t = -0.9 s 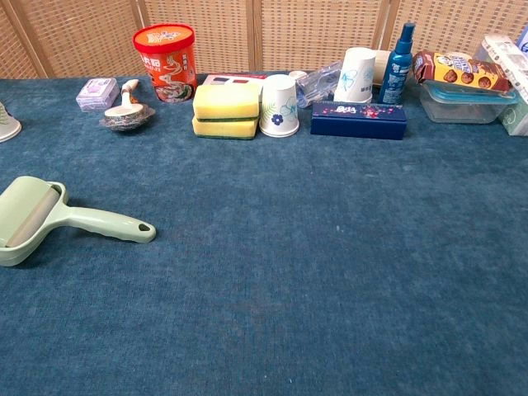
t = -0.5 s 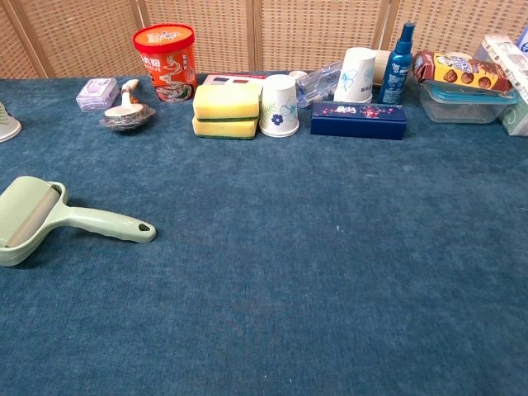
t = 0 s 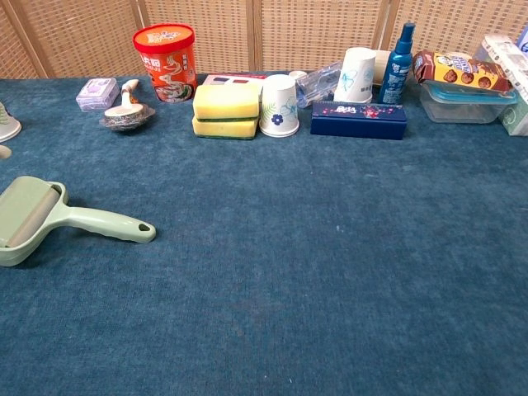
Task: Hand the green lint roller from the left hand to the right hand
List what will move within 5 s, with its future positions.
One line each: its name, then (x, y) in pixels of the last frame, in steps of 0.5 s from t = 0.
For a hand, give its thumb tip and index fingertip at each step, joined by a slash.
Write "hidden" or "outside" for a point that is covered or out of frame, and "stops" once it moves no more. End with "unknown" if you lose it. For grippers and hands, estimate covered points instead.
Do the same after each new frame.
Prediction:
green lint roller: (53, 220) (53, 220) (56, 215) (79, 197) (155, 171) (239, 158) (315, 155) (349, 160) (359, 168) (356, 172) (353, 176)
left robot hand: (0, 252)/(10, 153) (0, 262)/(42, 163) (8, 254)/(54, 172) (33, 238)/(75, 154) (109, 214)/(152, 126) (191, 201)/(232, 110) (261, 200)/(294, 106) (293, 206)/(321, 110) (302, 215)/(328, 119) (305, 221)/(323, 126) (307, 226)/(317, 132)
right robot hand: outside outside outside outside outside outside (526, 227)/(471, 108) (517, 239)/(454, 120) (494, 238)/(428, 120) (472, 232)/(418, 118) (453, 219)/(413, 108)

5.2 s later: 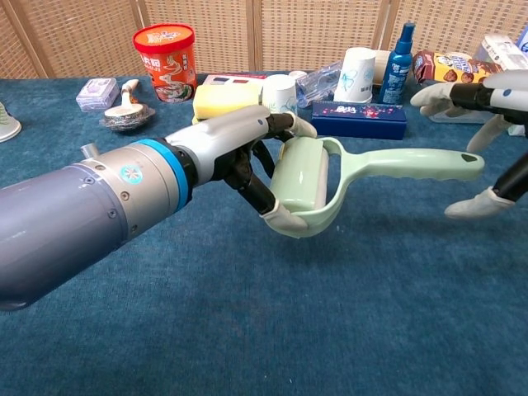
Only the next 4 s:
green lint roller: (352, 177) (361, 175) (367, 180) (369, 183) (369, 185) (368, 186) (365, 184) (359, 196) (381, 179)
left robot hand: (308, 228)/(316, 135) (318, 225)/(323, 135) (319, 227)/(329, 133) (317, 226)/(331, 132) (313, 228)/(330, 132) (308, 229)/(328, 133) (293, 224)/(321, 129) (243, 237)/(288, 141) (159, 172)/(209, 78)
right robot hand: (446, 212)/(411, 101) (419, 193)/(387, 111) (424, 181)/(384, 152) (425, 191)/(389, 189) (424, 199)/(385, 198) (423, 201)/(381, 201) (426, 202)/(383, 203) (425, 210)/(384, 211) (446, 193)/(405, 196)

